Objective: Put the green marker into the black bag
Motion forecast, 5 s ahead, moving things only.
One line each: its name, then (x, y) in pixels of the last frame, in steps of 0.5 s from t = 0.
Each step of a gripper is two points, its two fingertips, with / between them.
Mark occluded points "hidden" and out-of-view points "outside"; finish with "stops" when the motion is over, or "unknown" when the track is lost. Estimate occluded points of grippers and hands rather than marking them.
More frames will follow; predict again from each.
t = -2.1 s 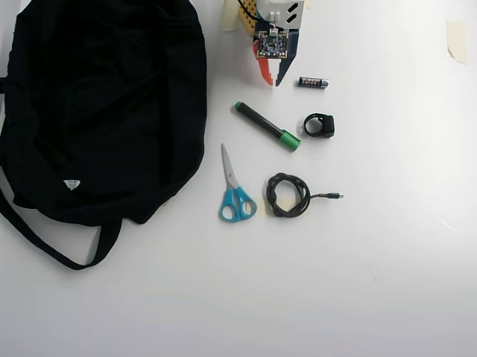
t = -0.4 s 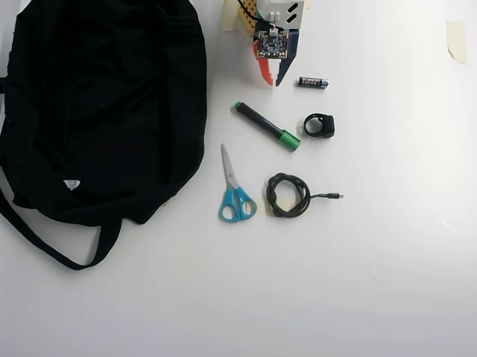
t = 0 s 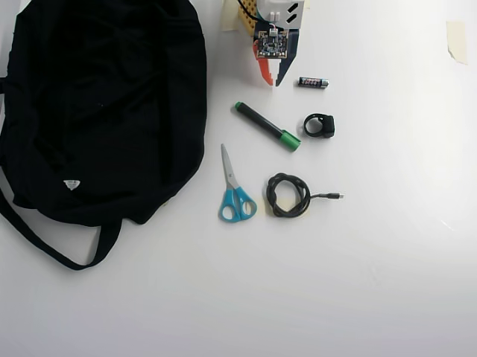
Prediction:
gripper: (280, 89)/(280, 89) (287, 99)/(287, 99) (311, 125)/(311, 125) (324, 171)/(323, 171) (318, 200)/(318, 200) (318, 190)/(318, 190) (306, 145)/(305, 145) (299, 125)/(299, 125) (299, 125)/(299, 125) (301, 113)/(301, 113) (306, 98)/(306, 98)

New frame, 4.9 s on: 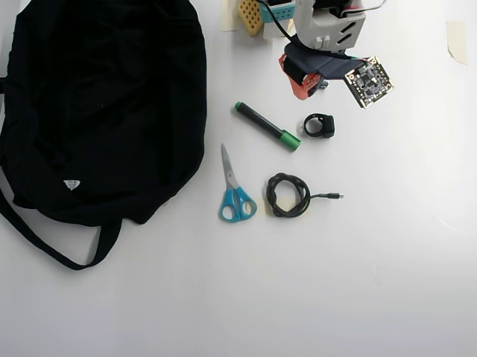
green-capped black marker: (268, 126) (268, 126) (268, 126) (268, 126) (268, 126) (268, 126) (269, 126) (271, 126) (275, 126) (278, 123) (281, 112)
gripper: (308, 103)/(308, 103) (296, 102)/(296, 102) (276, 114)/(265, 132) (275, 113)/(263, 133) (279, 116)/(267, 136) (280, 122)/(269, 141) (280, 120)/(269, 139) (280, 119)/(278, 123) (279, 124)/(276, 127) (283, 126)/(281, 130) (289, 113)/(285, 116)

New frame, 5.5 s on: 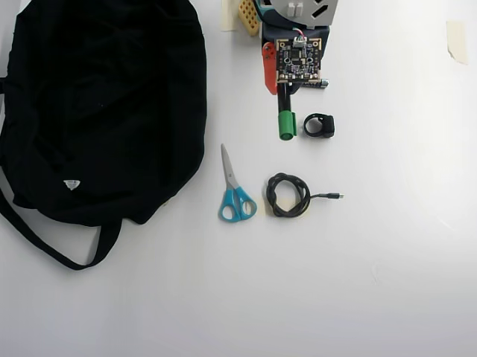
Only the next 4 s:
green-capped black marker: (285, 100) (253, 102) (116, 36) (108, 68) (106, 74) stops
gripper: (293, 105)/(288, 107) (270, 111)/(264, 112) (154, 87)/(149, 84) (128, 75)/(117, 66) (261, 107)/(261, 107) (296, 85)/(296, 85) (289, 89)/(289, 89) stops

